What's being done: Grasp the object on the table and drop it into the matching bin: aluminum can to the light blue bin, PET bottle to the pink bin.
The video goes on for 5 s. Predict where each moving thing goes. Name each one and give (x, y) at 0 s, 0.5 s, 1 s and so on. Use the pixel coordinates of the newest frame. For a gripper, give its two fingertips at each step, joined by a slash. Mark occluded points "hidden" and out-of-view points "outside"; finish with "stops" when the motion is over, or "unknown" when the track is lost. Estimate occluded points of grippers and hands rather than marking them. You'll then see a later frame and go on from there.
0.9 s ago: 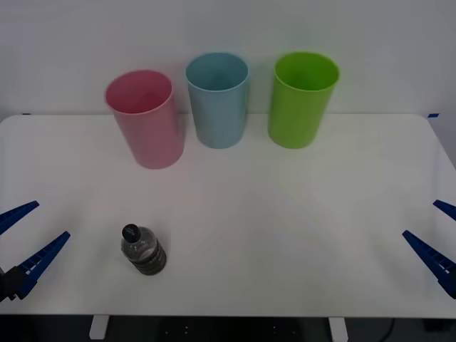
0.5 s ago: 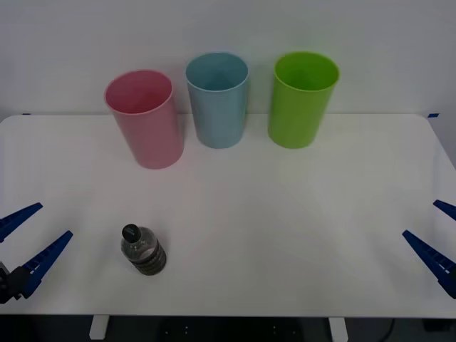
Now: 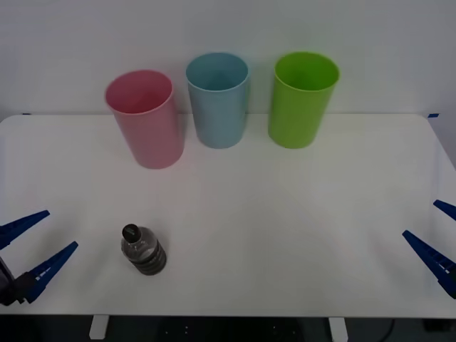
plastic bottle with black cap: (145, 250) (145, 250) (145, 250) (145, 250) (145, 250) (145, 250) (145, 250) (142, 252) (129, 249) (102, 233) (71, 200)
robot's left gripper: (71, 241)/(44, 213) (92, 259)/(69, 224) (113, 270)/(93, 232) (136, 272)/(116, 235) (156, 269)/(134, 233) (167, 262)/(144, 228) (166, 260)/(143, 227) (156, 247)/(150, 238) (145, 245)/(140, 237) (119, 228)/(112, 222) (90, 194)/(83, 190)

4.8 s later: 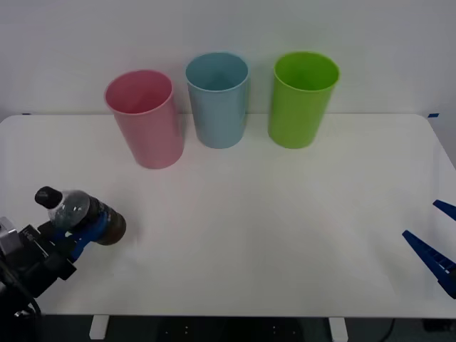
plastic bottle with black cap: (83, 217) (51, 175) (49, 120) (65, 77) (94, 53) (117, 41) (125, 39) hidden hidden hidden hidden
robot's left gripper: (101, 209)/(94, 204) (70, 167)/(63, 164) (58, 112)/(52, 109) (81, 74)/(74, 71) (110, 49)/(103, 46) (130, 36)/(122, 33) (136, 37)/(128, 34) (148, 40)/(115, 30) (131, 51)/(100, 42) (93, 79)/(65, 70) (54, 121)/(27, 107)

